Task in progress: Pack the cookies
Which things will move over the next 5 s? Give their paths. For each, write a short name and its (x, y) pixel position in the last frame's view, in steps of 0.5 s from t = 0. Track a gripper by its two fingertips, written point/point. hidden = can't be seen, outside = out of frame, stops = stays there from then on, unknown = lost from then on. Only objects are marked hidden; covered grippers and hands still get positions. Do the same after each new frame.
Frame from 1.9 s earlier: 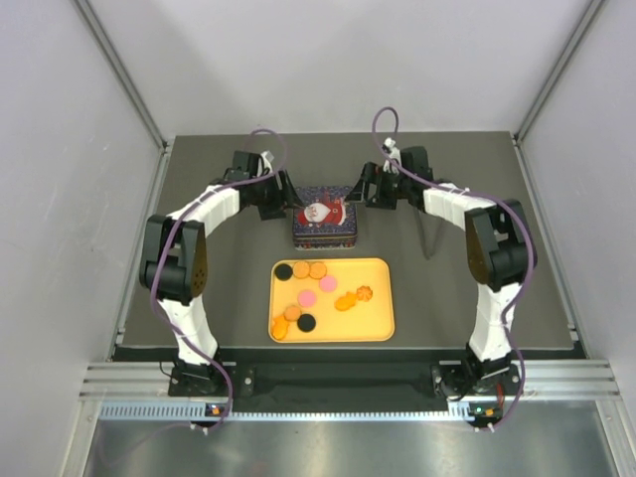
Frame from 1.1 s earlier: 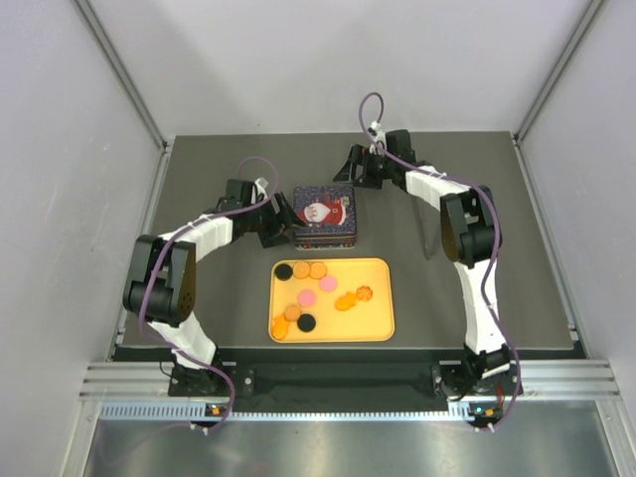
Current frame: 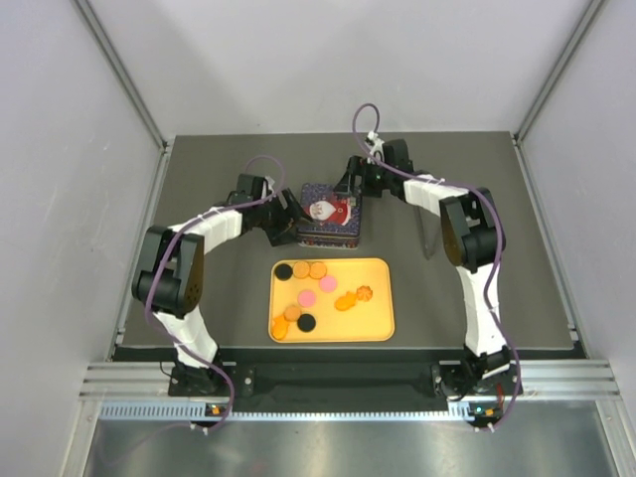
Santa cookie tin: (330, 216) (330, 227) (330, 228) (330, 229) (330, 229) (332, 227) (338, 221) stops
robot's left gripper: (298, 239)/(315, 223) (300, 212)/(318, 197) (285, 210)/(304, 196) (293, 250)/(311, 232) (311, 261)/(329, 243) (309, 257)/(328, 238) (308, 242)/(328, 224) (306, 236)/(326, 219) (304, 233)/(323, 216) stops
robot's right gripper: (333, 192)/(352, 194) (337, 206)/(355, 208) (337, 206)/(355, 209) (331, 193)/(348, 194) (327, 195)/(341, 195) (325, 197)/(339, 197) (327, 195)/(341, 194) (330, 198)/(345, 197) (333, 199)/(350, 199) (331, 203)/(350, 200) (329, 204)/(350, 199)

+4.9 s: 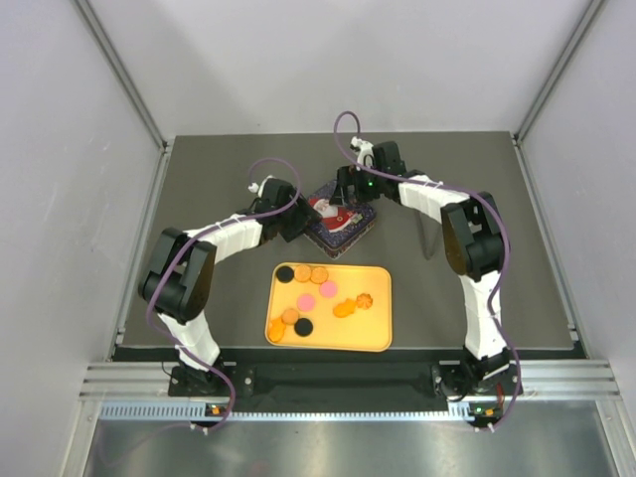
Santa cookie tin: (338, 220) (338, 219) (337, 218) (332, 215) (324, 211) (321, 214) (320, 214) (324, 211) (330, 206) (338, 206) (347, 212)
robot's left gripper: (305, 230)/(320, 216) (306, 229)/(320, 216) (306, 228)/(318, 216) (303, 213)/(314, 202) (298, 196)/(309, 187) (290, 200)/(310, 188) (280, 218)/(301, 208) (293, 219)/(301, 213) (299, 216)/(307, 210) (307, 217)/(315, 211) (311, 224)/(324, 216)
robot's right gripper: (329, 204)/(349, 199) (330, 205)/(350, 199) (329, 205)/(350, 198) (341, 208)/(360, 205) (340, 218)/(355, 220) (336, 221)/(352, 225) (335, 219)/(351, 224) (336, 214)/(354, 218) (338, 206)/(357, 210) (346, 206)/(367, 210) (354, 214)/(376, 220)

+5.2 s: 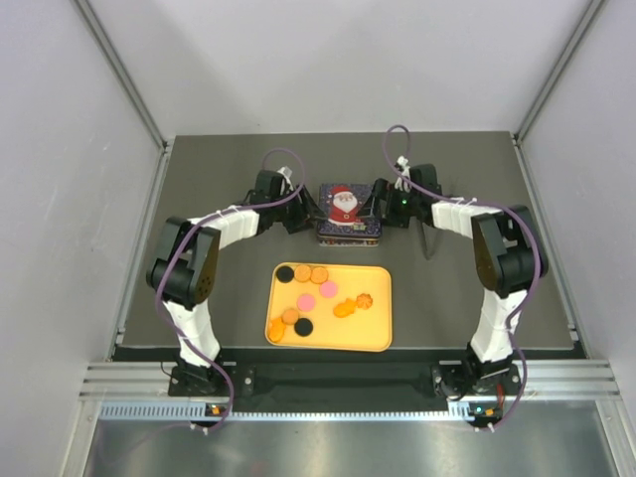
robot's right gripper: (357, 216)/(379, 222) (361, 212)/(386, 216) (362, 221)/(384, 228) (367, 220)/(385, 228) (368, 219)/(385, 228) (371, 222)/(384, 232) (370, 218)/(380, 229) (368, 215)/(378, 227) (364, 220)/(377, 231) (359, 221)/(377, 229) (357, 224)/(377, 230)

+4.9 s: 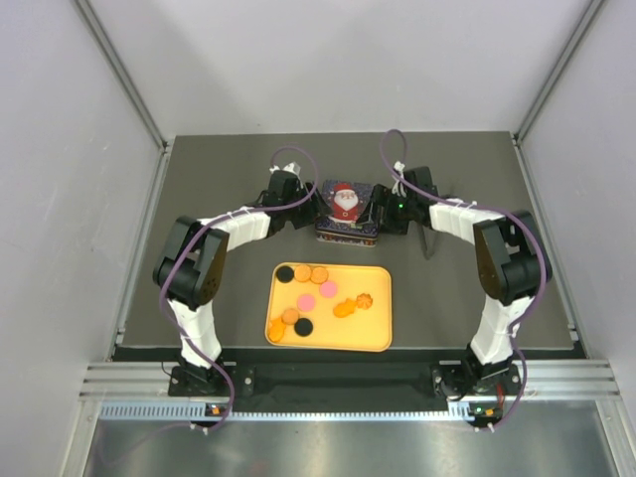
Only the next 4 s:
Santa cookie tin: (348, 213) (354, 217) (354, 215) (357, 218) (362, 220) stops
robot's left gripper: (318, 221)/(333, 214) (323, 224)/(337, 218) (324, 223)/(336, 216) (325, 223)/(336, 218) (329, 225)/(339, 220) (332, 226)/(341, 222) (332, 227)/(339, 223) (330, 215)/(337, 213) (305, 208)/(322, 204)
robot's right gripper: (357, 224)/(377, 230) (368, 225)/(385, 229) (371, 223)/(385, 223) (366, 228)/(387, 229) (363, 218)/(382, 220) (337, 220)/(340, 220) (338, 228)/(340, 227) (353, 188)/(371, 189) (395, 185)/(425, 189)

